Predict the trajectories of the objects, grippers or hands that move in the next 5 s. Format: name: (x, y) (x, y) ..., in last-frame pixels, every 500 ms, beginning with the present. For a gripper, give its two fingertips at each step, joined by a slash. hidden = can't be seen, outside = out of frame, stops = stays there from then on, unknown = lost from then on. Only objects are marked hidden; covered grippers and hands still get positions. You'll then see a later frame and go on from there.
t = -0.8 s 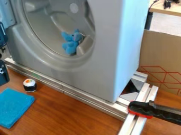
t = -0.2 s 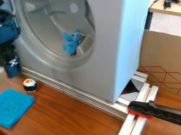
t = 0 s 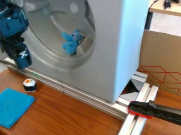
blue plush toy: (72, 42) (72, 42) (72, 42) (72, 42) (72, 42) (72, 42) (48, 51) (23, 80) (31, 104) (44, 106) (45, 107)
black robot gripper: (25, 67)/(13, 59) (42, 52)/(30, 44) (56, 43)/(43, 36) (64, 44)/(51, 37) (70, 42)/(58, 37) (69, 43)/(63, 40) (45, 48)/(41, 46) (16, 77)/(13, 74) (23, 101)/(20, 99) (36, 103)/(33, 100) (38, 104)/(35, 101)

